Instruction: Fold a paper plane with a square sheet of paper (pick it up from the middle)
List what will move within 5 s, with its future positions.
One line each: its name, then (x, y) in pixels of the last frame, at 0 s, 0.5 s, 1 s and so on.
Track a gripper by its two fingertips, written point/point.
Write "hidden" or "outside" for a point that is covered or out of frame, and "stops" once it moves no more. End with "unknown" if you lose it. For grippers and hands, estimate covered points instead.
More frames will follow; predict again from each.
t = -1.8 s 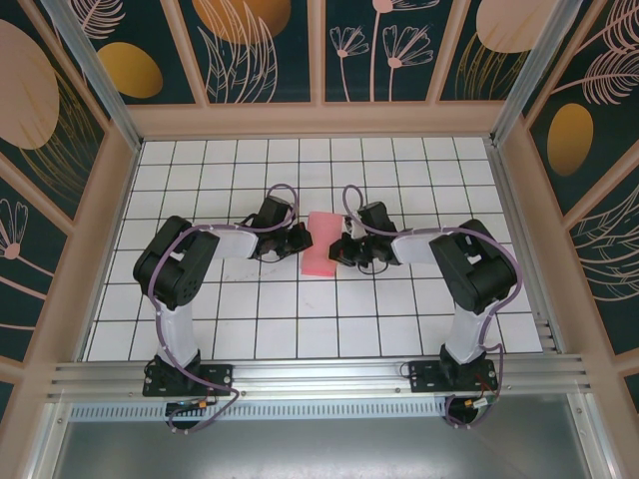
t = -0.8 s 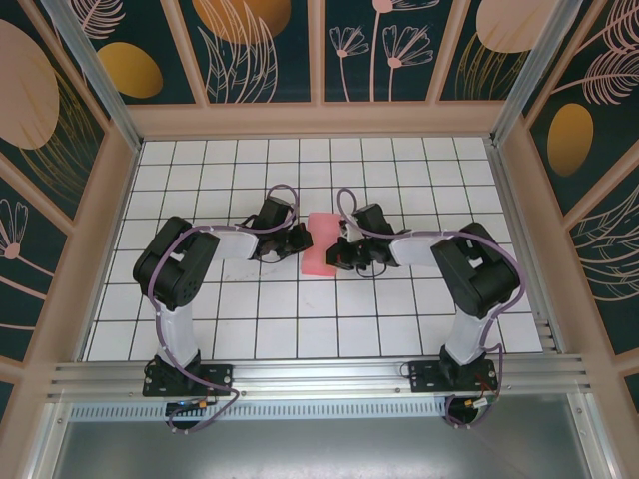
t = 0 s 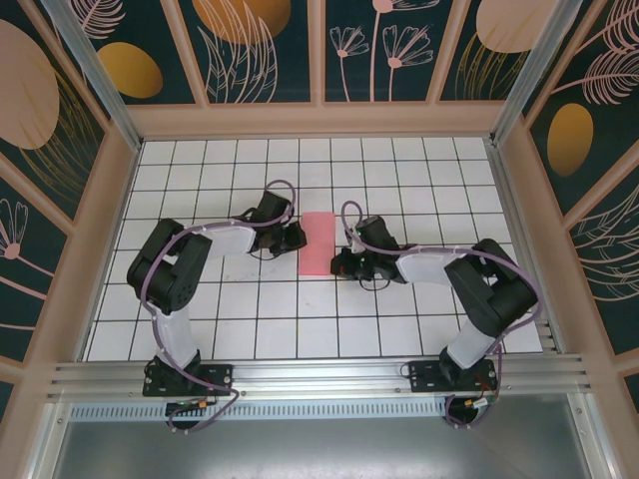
pink folded paper: (318, 243) (319, 243) (321, 242) (323, 258) (323, 266) stops
robot's left gripper: (301, 243)/(304, 242) (280, 218)/(289, 214) (283, 235)/(292, 232) (294, 253)/(301, 250) (312, 269)/(314, 268) (311, 272)/(311, 272) (320, 278)/(321, 278) (319, 285)/(320, 285) stops
robot's right gripper: (331, 270)/(331, 270) (320, 221)/(320, 221) (328, 219)/(329, 219) (354, 249)/(354, 249) (345, 255)/(345, 256) (338, 270)/(338, 270) (331, 279)/(331, 279) (329, 278)/(330, 278) (328, 274)/(328, 274) (346, 263)/(347, 263) (364, 252)/(365, 252)

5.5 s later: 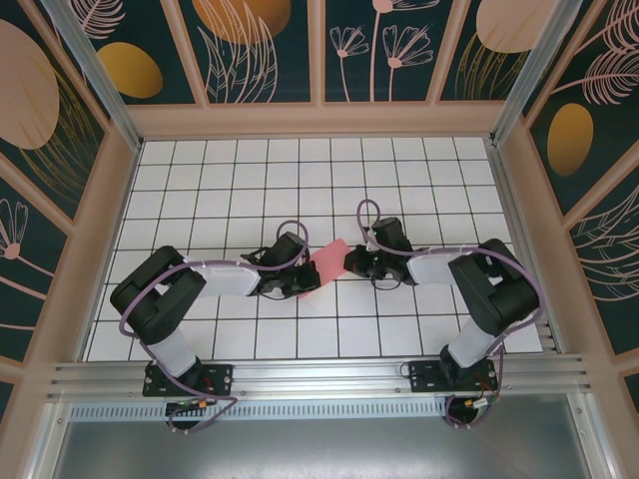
pink folded paper: (321, 268) (317, 263) (313, 259) (313, 259) (313, 258) (313, 257) (313, 257) (312, 257) (311, 257) (311, 258) (317, 260)
robot's left gripper: (317, 283)/(318, 283) (328, 260)/(328, 260) (329, 259)/(329, 259) (325, 270)/(326, 270) (317, 273)/(317, 272) (307, 280)/(308, 280) (302, 285)/(303, 285) (296, 289)/(296, 289) (262, 244)/(270, 240) (240, 245)/(252, 236) (246, 248)/(258, 239)
robot's right gripper: (344, 264)/(344, 264) (340, 258)/(340, 258) (336, 257)/(336, 258) (333, 256)/(333, 257) (333, 257)/(333, 257) (333, 257)/(333, 257) (332, 257)/(333, 257) (332, 256)/(333, 256) (318, 241)/(318, 241) (288, 256)/(289, 256) (305, 272)/(306, 272)

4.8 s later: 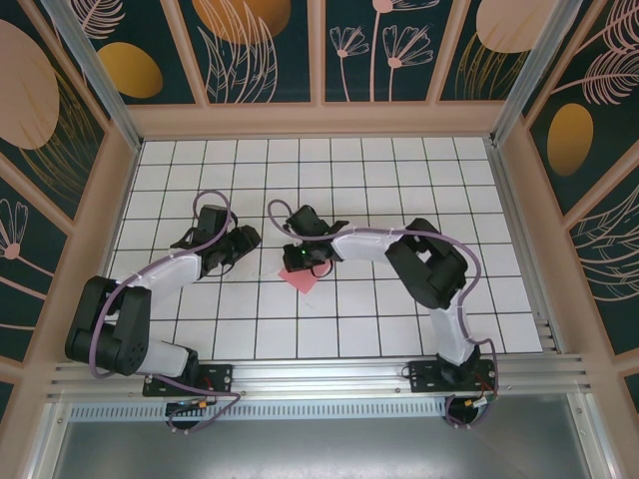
robot's left gripper: (244, 248)/(256, 239) (251, 249)/(264, 240) (276, 260)/(291, 252) (297, 272)/(313, 264) (296, 277)/(314, 270) (295, 281)/(314, 273) (300, 279)/(315, 272) (311, 272)/(324, 266) (320, 265)/(332, 259) (319, 260)/(325, 258) (318, 260)/(320, 260)
robot's right gripper: (290, 265)/(290, 265) (326, 247)/(335, 247) (328, 242)/(340, 244) (330, 239)/(340, 242) (332, 239)/(340, 242) (332, 239)/(340, 242) (332, 239)/(340, 242) (332, 239)/(340, 242) (330, 239)/(337, 242) (326, 245)/(331, 247) (326, 260)/(332, 262)

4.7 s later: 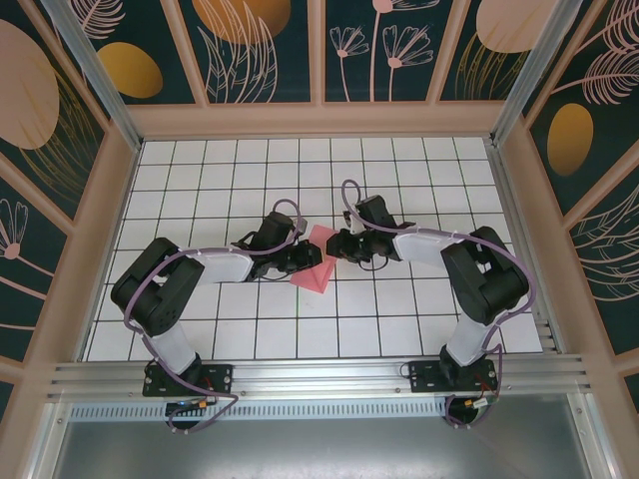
robot's right gripper: (327, 251)/(333, 253) (325, 260)/(329, 261) (323, 262)/(328, 264) (327, 263)/(328, 263) (331, 264)/(331, 264) stops

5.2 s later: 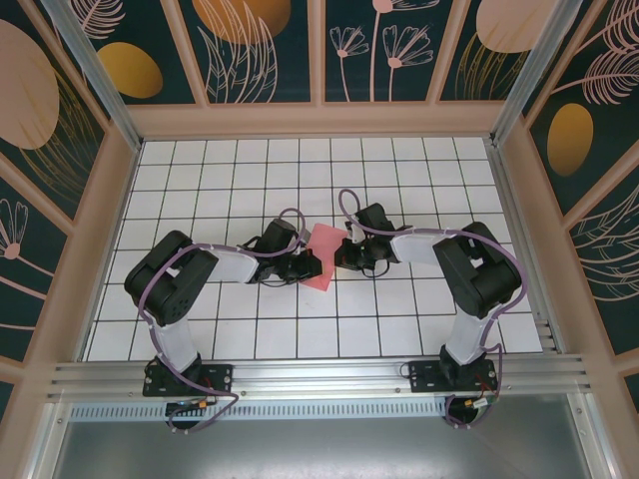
robot's left gripper: (321, 272)/(323, 271) (321, 272)/(322, 271) (317, 270)/(318, 269) (317, 270)/(318, 269) (316, 269)/(318, 269) (317, 253)/(320, 252) (310, 260)/(312, 259) (304, 256)/(309, 254) (301, 247)/(310, 243) (301, 236)/(306, 234) (308, 252)/(310, 251)

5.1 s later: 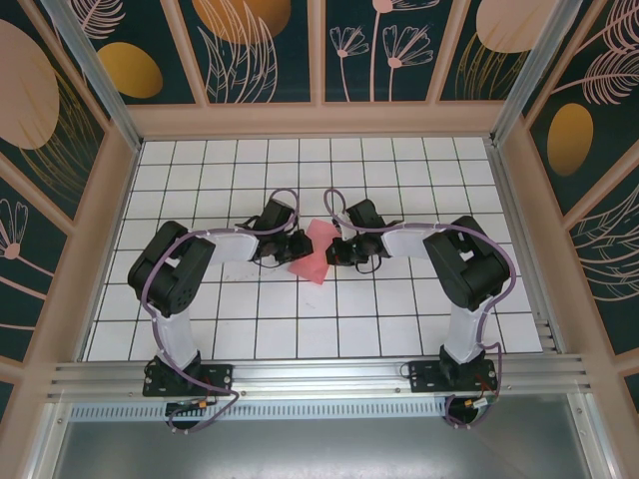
robot's right gripper: (329, 261)/(329, 261) (329, 261)/(329, 261) (329, 261)/(329, 261) (329, 260)/(329, 261) (325, 257)/(326, 257) (315, 272)/(315, 272) (316, 277)/(316, 277) (319, 282)/(319, 282) (321, 280)/(321, 280) (326, 275)/(327, 275) (317, 268)/(317, 268)

